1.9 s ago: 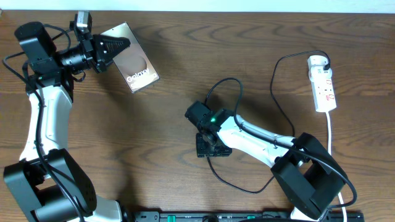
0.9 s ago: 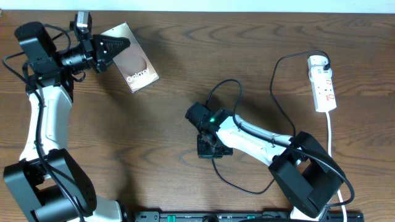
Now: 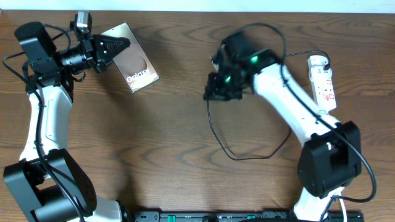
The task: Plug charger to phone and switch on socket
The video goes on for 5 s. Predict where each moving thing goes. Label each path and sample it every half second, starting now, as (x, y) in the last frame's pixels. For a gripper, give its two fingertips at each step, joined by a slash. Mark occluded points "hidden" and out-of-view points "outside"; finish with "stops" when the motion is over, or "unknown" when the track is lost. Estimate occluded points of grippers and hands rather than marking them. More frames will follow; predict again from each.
Galaxy phone: (130, 57) (130, 57) (131, 57) (131, 57) (131, 57) (131, 57) (131, 57) (131, 57) (131, 57) (131, 57) (143, 59)
black charger cable: (267, 106) (264, 111) (265, 111) (276, 121) (279, 123) (279, 123) (279, 123) (279, 123) (278, 123) (276, 122) (260, 117)
robot's right gripper: (205, 97)/(205, 97) (198, 115)/(198, 115) (207, 109)/(207, 109) (227, 144)/(227, 144) (223, 151)/(229, 151) (216, 150)/(234, 151) (217, 144)/(233, 144) (222, 146)/(232, 146) (226, 147)/(228, 147) (216, 145)/(216, 145) (187, 127)/(187, 127)

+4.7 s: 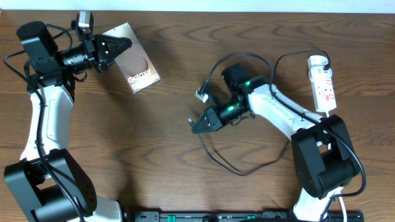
Galaxy phone: (131, 57) (150, 60) (159, 60) (152, 59) (143, 59) stops
black charger cable: (263, 118) (258, 116) (253, 112) (250, 104) (247, 104) (246, 103) (246, 102) (246, 103) (245, 104) (244, 104) (243, 108)
robot's left gripper: (132, 43)/(131, 43) (153, 47)/(153, 46) (163, 45)/(163, 45) (154, 44)/(154, 44) (145, 45)/(145, 45) stops
robot's right gripper: (193, 130)/(193, 130) (185, 127)/(185, 127) (179, 112)/(179, 112) (176, 104)/(176, 104) (168, 109)/(168, 109) (167, 107)/(167, 107) (166, 103)/(166, 103) (168, 108)/(168, 108) (165, 104)/(165, 104) (165, 108)/(165, 108) (160, 114)/(160, 114)

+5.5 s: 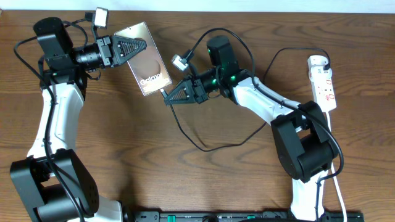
Galaxy phone: (144, 59) (143, 55) (135, 54) (135, 55) (139, 56) stops
robot's left gripper: (146, 44)/(146, 44) (143, 41)/(143, 41) (135, 40)/(135, 40) (136, 41)/(137, 41) (141, 42)/(141, 42) (141, 42)/(141, 42) (141, 43)/(141, 43) (141, 43)/(141, 43) (141, 43)/(141, 43) (143, 43)/(143, 43) (144, 42)/(144, 42)

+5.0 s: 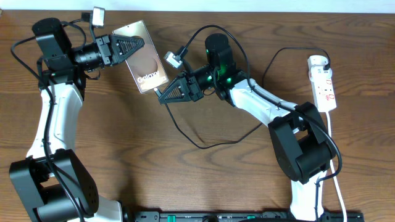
Galaxy phone: (141, 56) (141, 56) (141, 56) (140, 56) (133, 56) (118, 55) (112, 56) stops
black charger cable: (243, 101) (243, 101) (243, 101) (243, 101) (243, 101) (245, 102) (259, 107) (273, 112) (276, 115) (278, 117) (280, 119)
robot's left gripper: (144, 42)/(144, 42) (144, 42)/(144, 42) (144, 42)/(144, 42) (143, 42)/(143, 42) (138, 42)/(139, 42) (114, 41)/(114, 41) stops
robot's right gripper: (161, 99)/(161, 99) (161, 99)/(161, 99) (161, 99)/(161, 99) (161, 99)/(161, 99) (160, 99)/(160, 99) (162, 99)/(162, 99) (190, 102)/(190, 102) (227, 118)/(227, 118) (229, 124)/(229, 124) (229, 129)/(229, 129) (231, 136)/(231, 136)

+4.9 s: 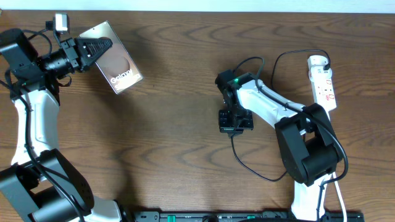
Galaxy phone: (111, 57) (111, 57) (111, 57) (111, 57) (111, 57) (111, 57) (120, 58) (131, 59) (139, 59) (143, 59) (144, 60)
black charger cable: (280, 118) (280, 120) (280, 120) (280, 120) (280, 120) (275, 116) (263, 111) (251, 108) (245, 106) stops
robot's left gripper: (112, 42)/(112, 42) (112, 42)/(112, 42) (112, 42)/(112, 42) (112, 42)/(112, 42) (112, 42)/(112, 42) (112, 42)/(112, 42) (116, 42)/(116, 42) (133, 43)/(133, 43) (141, 44)/(141, 44) (147, 45)/(147, 45) (147, 45)/(147, 45)
robot's right gripper: (231, 135)/(231, 135) (231, 139)/(231, 139) (230, 142)/(230, 142) (232, 144)/(232, 144) (234, 146)/(234, 146) (224, 128)/(224, 128) (188, 113)/(188, 113) (175, 115)/(175, 115) (166, 114)/(166, 114) (163, 110)/(163, 110) (162, 108)/(162, 108)

